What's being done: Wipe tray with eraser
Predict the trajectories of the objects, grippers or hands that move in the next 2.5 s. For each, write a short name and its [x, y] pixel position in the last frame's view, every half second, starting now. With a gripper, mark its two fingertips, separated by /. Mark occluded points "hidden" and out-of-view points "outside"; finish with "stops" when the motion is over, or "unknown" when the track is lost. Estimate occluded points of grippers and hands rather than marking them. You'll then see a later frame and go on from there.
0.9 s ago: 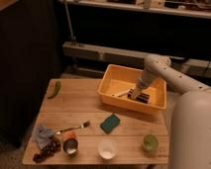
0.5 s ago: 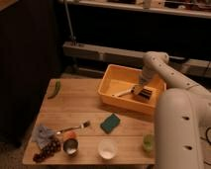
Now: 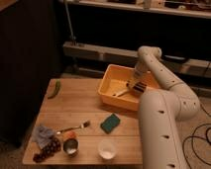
black striped eraser: [136, 86] [122, 86] [128, 93] [137, 98] [142, 95] [142, 92]
robot's right gripper: [130, 83]/[132, 81] [115, 84]/[116, 82] [116, 91]/[117, 88] [132, 97]/[133, 95] [136, 93]/[137, 91] [132, 88]/[134, 86]

